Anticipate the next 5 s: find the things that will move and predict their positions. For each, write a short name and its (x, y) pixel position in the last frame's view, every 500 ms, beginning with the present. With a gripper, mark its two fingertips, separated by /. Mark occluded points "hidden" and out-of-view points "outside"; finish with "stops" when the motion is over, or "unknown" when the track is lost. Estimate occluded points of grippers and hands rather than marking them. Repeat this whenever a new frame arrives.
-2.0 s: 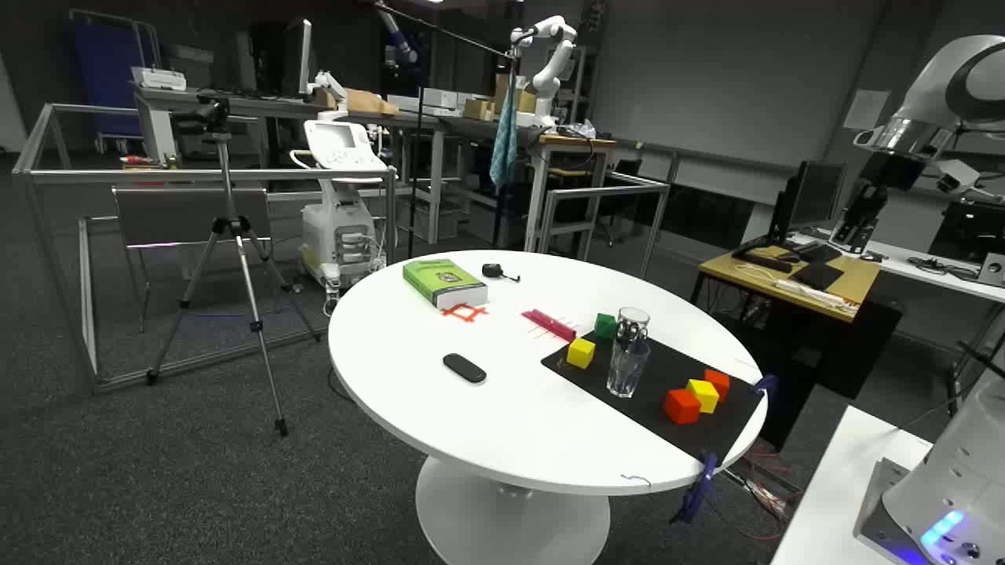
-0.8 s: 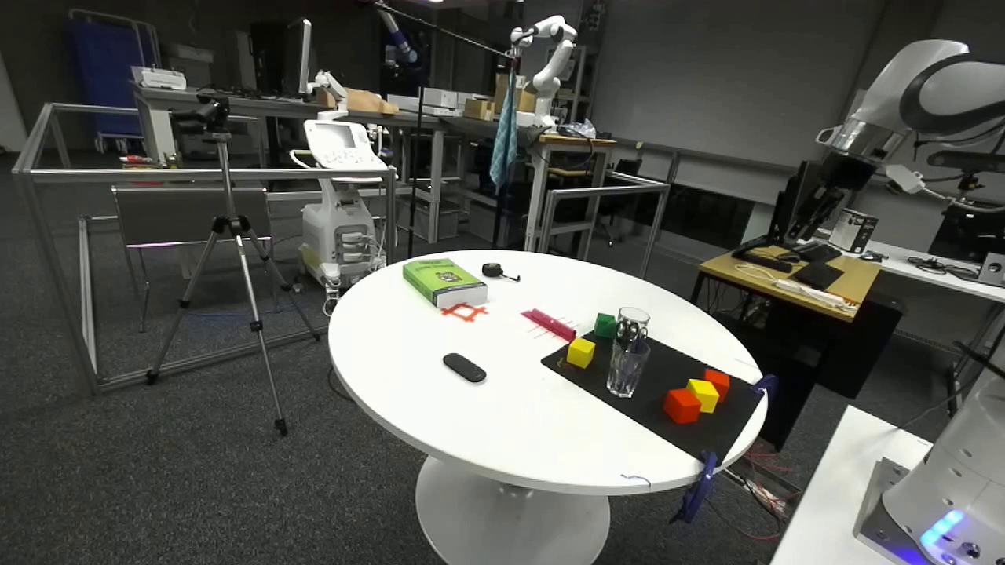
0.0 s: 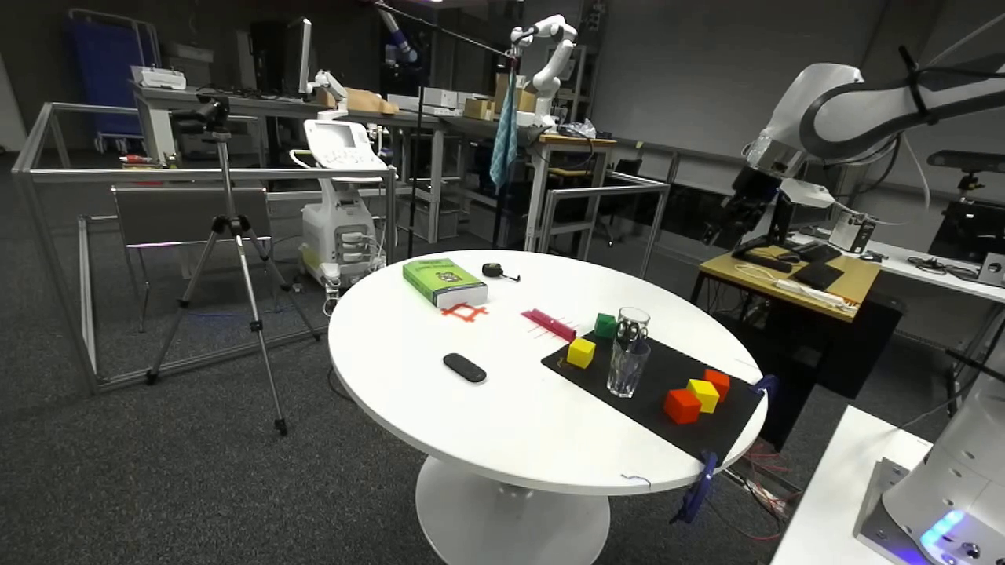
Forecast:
gripper: (727, 247)/(705, 247) (703, 265)/(675, 265) (688, 292)/(661, 293) (688, 292)/(661, 294) (689, 299)/(660, 300) (680, 309)/(649, 309) (669, 313)/(637, 314) (663, 321)/(631, 325) (658, 325)/(625, 330) (653, 327)/(619, 332) (644, 328)/(609, 334)

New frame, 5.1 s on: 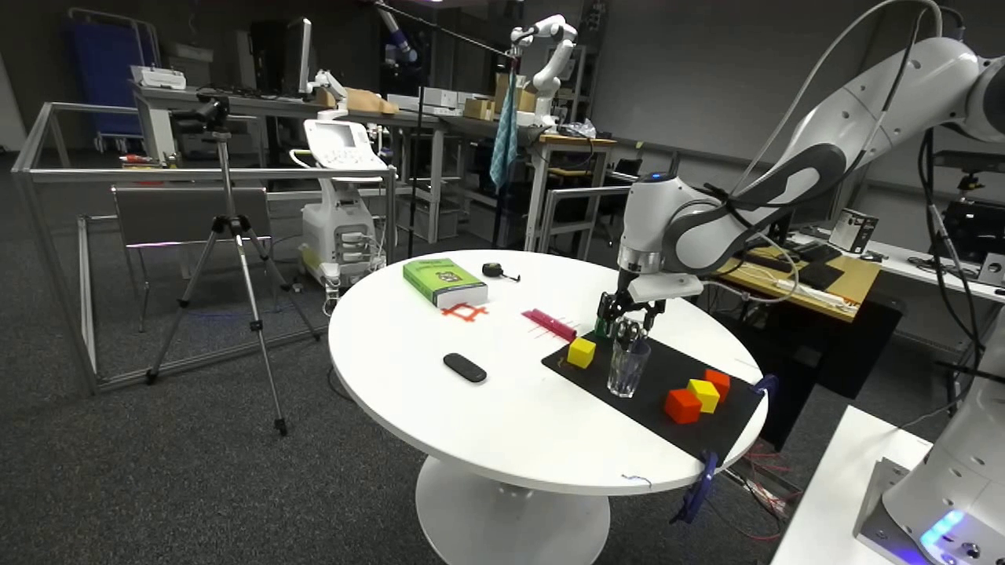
gripper: (643, 329)/(608, 334) (639, 330)/(604, 334) (639, 331)/(604, 335) (640, 335)/(604, 339) (630, 343)/(612, 346) (623, 343)/(618, 344) (626, 343)/(620, 344) (634, 340)/(628, 341) (638, 329)/(632, 330) (638, 324)/(632, 325) (647, 322)/(625, 327)

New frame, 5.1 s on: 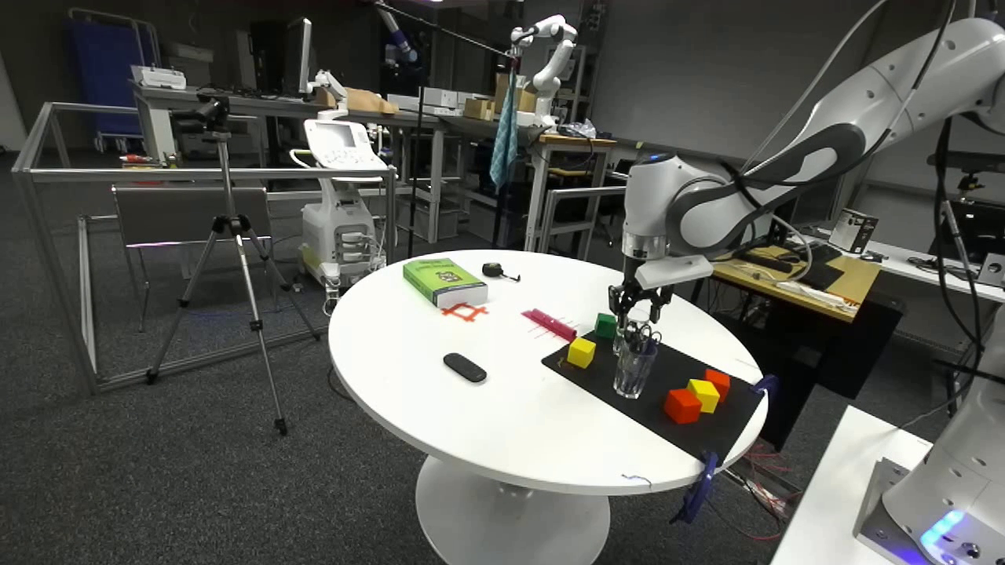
black-handled scissors: (636, 356) (636, 356) (637, 355) (638, 354) (636, 345) (637, 327) (643, 297) (652, 274) (661, 265) stops
gripper: (650, 321)/(623, 328) (659, 328)/(626, 337) (652, 337)/(636, 342) (646, 340)/(643, 341) (645, 337)/(642, 338) (640, 315)/(637, 316) (645, 286)/(642, 286) (659, 263)/(655, 263) (669, 254)/(666, 254) stops

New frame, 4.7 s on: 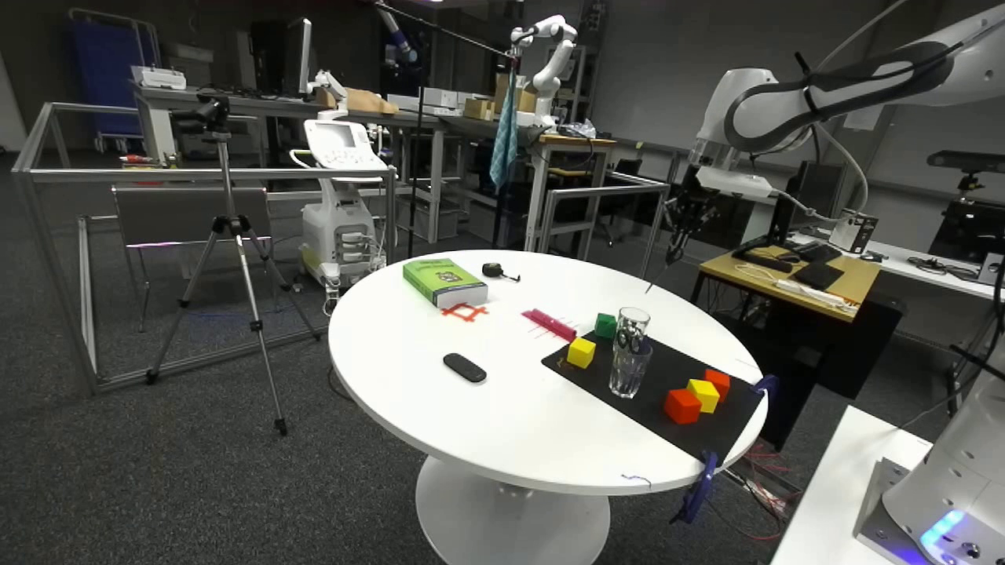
black-handled scissors: (669, 257) (664, 261) (659, 265) (659, 268) (661, 272) (658, 274) (650, 278) (644, 284) (640, 290) (639, 295) (638, 301)
gripper: (677, 248)/(674, 247) (671, 254)/(668, 254) (667, 258)/(664, 258) (667, 261)/(664, 261) (666, 266)/(663, 266) (665, 267)/(662, 267) (657, 268)/(654, 268) (650, 274)/(647, 274) (647, 279)/(645, 279) (645, 285)/(642, 284) (643, 291)/(639, 291)

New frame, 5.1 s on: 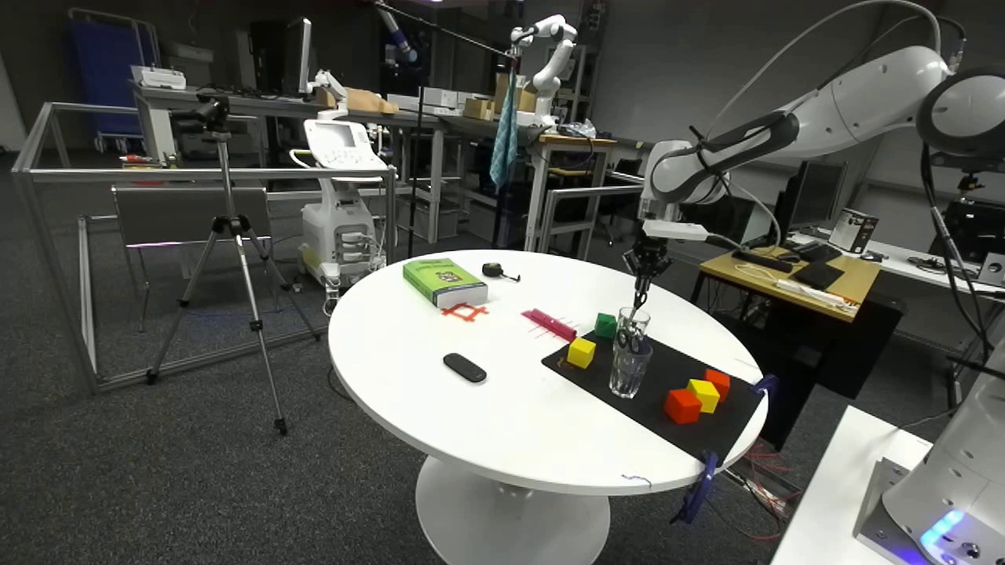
black-handled scissors: (638, 303) (638, 311) (638, 318) (638, 330) stops
gripper: (642, 293)/(639, 292) (642, 299)/(639, 299) (643, 305)/(640, 305) (651, 304)/(631, 304) (652, 291)/(620, 290) (641, 280)/(607, 277) (638, 289)/(604, 287) (639, 292)/(604, 291) (638, 294)/(604, 293) (633, 301)/(599, 301) (630, 312)/(596, 314)

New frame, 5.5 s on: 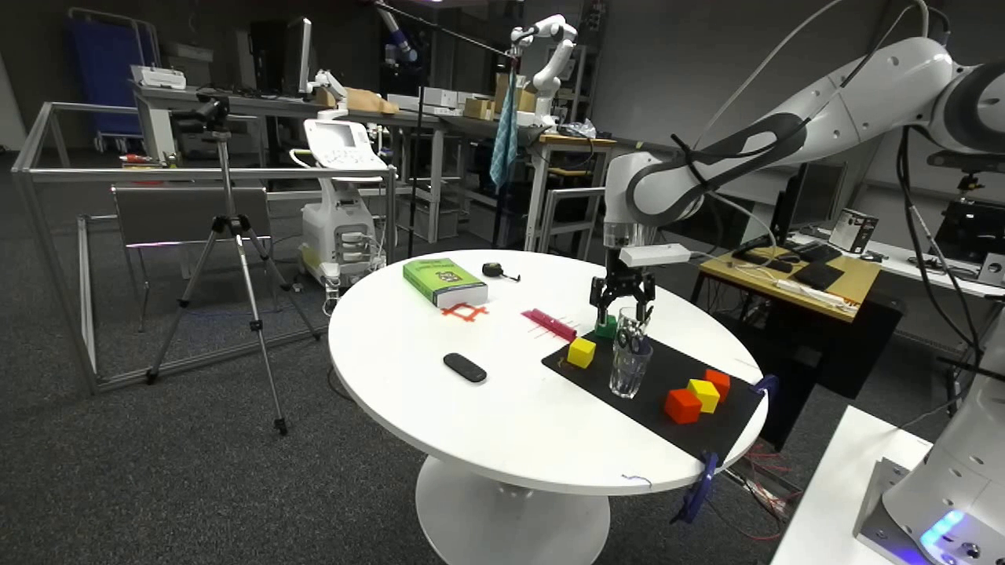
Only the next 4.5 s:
gripper: (638, 320)/(604, 326) (644, 322)/(612, 330) (648, 329)/(616, 339) (649, 333)/(617, 343) (648, 331)/(616, 342) (641, 337)/(620, 344) (632, 342)/(629, 343) (632, 341)/(629, 342) (629, 329)/(626, 330) (628, 311)/(625, 312)

